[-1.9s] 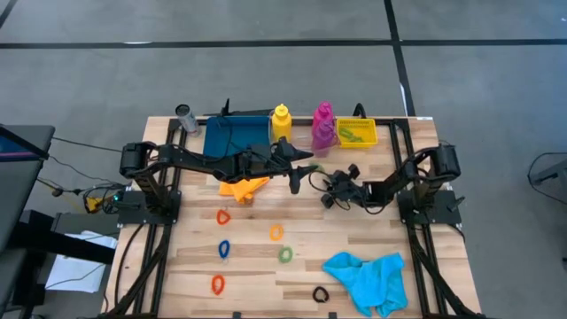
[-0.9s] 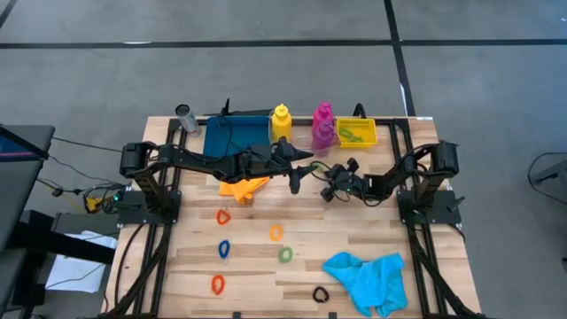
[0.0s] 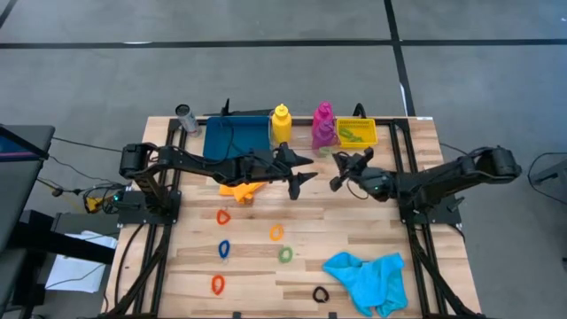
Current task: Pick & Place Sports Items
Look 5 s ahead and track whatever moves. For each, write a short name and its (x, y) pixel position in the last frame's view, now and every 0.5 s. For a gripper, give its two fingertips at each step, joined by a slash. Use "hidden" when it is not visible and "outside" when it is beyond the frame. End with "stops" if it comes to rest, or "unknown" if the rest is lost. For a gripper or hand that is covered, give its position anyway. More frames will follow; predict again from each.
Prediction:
green hair tie: (326, 152) (344, 138) (355, 129) (357, 129) (356, 133) stops
robot's left gripper: (314, 162)/(317, 173) (313, 176)/(316, 188) (311, 188)/(313, 200) (310, 189)/(312, 201) (310, 190)/(312, 201) (310, 187)/(313, 199) (286, 165)/(291, 179) (280, 155)/(285, 169) (280, 159)/(286, 172) (263, 172)/(269, 185) (256, 177)/(263, 191)
robot's right gripper: (333, 154)/(333, 154) (350, 136)/(350, 136) (362, 123)/(362, 123) (360, 121)/(360, 120) (353, 122)/(355, 122) (328, 144)/(329, 143) (320, 185)/(320, 183) (316, 223)/(316, 222) (303, 219)/(303, 217) (286, 232)/(285, 230) (286, 230)/(283, 220)

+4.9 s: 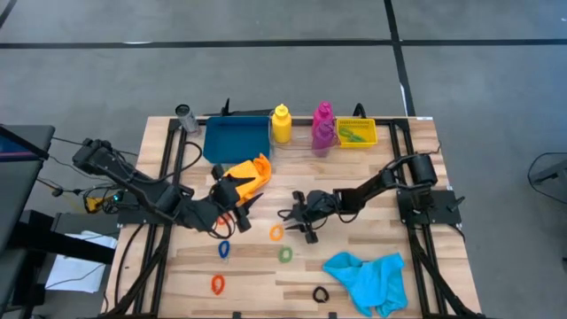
yellow-orange hair tie: (276, 232) (276, 232) (272, 233) (270, 231) (274, 224) (290, 197) (319, 164) (347, 142) (354, 133) hidden hidden
robot's left gripper: (256, 177)/(263, 191) (256, 178)/(263, 191) (256, 179)/(263, 193) (256, 179)/(263, 193) (254, 177)/(262, 191) (252, 173)/(260, 186) (251, 154)/(261, 165) (257, 153)/(267, 162) (261, 162)/(270, 172) stops
robot's right gripper: (285, 229)/(283, 222) (286, 232)/(282, 219) (277, 239)/(272, 227) (275, 232)/(274, 230) (278, 228)/(278, 226) (291, 189)/(291, 187) (326, 166)/(327, 165) (353, 137)/(354, 136) (357, 129)/(359, 128) (352, 127)/(358, 126) (350, 128)/(360, 125)

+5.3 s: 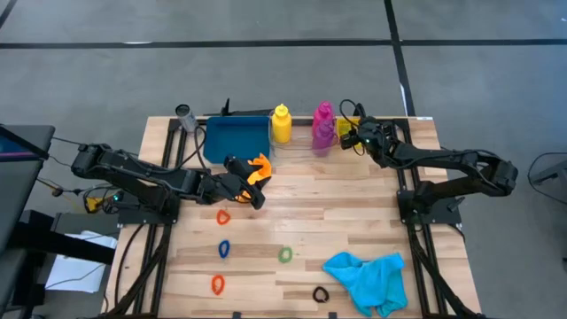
robot's left gripper: (263, 166)/(271, 176) (265, 165)/(272, 175) (266, 162)/(274, 173) (265, 150)/(273, 159) (264, 145)/(273, 153) (269, 157)/(277, 167) (270, 164)/(277, 175) (271, 169)/(277, 180) stops
robot's right gripper: (351, 125)/(361, 122) (346, 122)/(358, 118) (323, 144)/(332, 135) (314, 220)/(310, 207) (308, 253)/(302, 241) (294, 252)/(289, 241) (289, 260)/(283, 250) (288, 254)/(282, 244) (287, 252)/(283, 245) (285, 252)/(281, 245) (281, 254)/(277, 247)

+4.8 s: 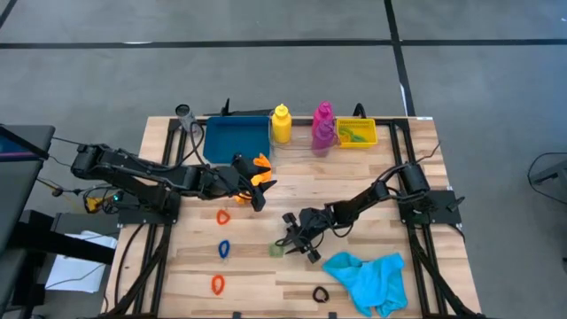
robot's right gripper: (285, 254)/(281, 247) (279, 251)/(275, 243) (279, 258)/(272, 245) (284, 257)/(277, 245) (281, 253)/(275, 242) (281, 254)/(276, 244) (279, 249)/(278, 249) (276, 248)/(276, 248) (278, 250)/(276, 245) (277, 259)/(268, 244) (274, 259)/(266, 243)

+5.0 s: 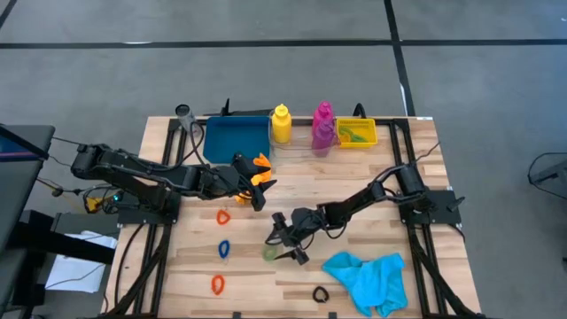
green hair tie: (270, 253) (270, 253) (267, 253) (261, 251) (261, 250) (262, 250) (268, 243) (294, 210) (321, 176) (362, 134) (366, 132)
robot's left gripper: (271, 169)/(277, 180) (271, 169)/(277, 180) (271, 169)/(277, 180) (271, 169)/(277, 180) (270, 169)/(276, 180) (270, 169)/(276, 180) (268, 167)/(274, 179) (254, 156)/(260, 169) (265, 139)/(271, 153) (275, 130)/(281, 143) (278, 153)/(283, 166)
robot's right gripper: (274, 259)/(266, 243) (275, 258)/(267, 242) (277, 258)/(268, 243) (269, 262)/(260, 247) (270, 259)/(263, 245) (266, 252)/(265, 250) (266, 248)/(265, 246) (269, 229)/(269, 228) (323, 180)/(324, 179) (372, 134)/(374, 133) (361, 134)/(363, 133)

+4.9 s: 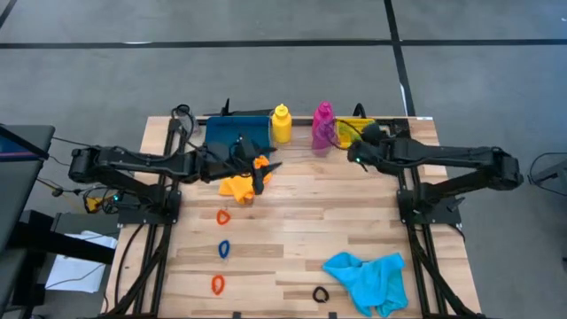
robot's left gripper: (278, 150)/(282, 163) (279, 167)/(282, 180) (279, 175)/(282, 189) (279, 176)/(282, 189) (282, 173)/(285, 186) (282, 171)/(285, 184) (282, 171)/(285, 184) (282, 171)/(285, 186) (281, 173)/(283, 187) (274, 178)/(275, 192) (236, 197)/(238, 210)
robot's right gripper: (371, 131)/(373, 131) (363, 125)/(365, 124) (363, 124)/(365, 123) (360, 125)/(368, 121) (359, 123)/(367, 120) (358, 122)/(366, 119) (361, 117)/(369, 115) (349, 117)/(358, 113) (318, 219)/(315, 209) (311, 249)/(307, 239) (311, 253)/(306, 243)

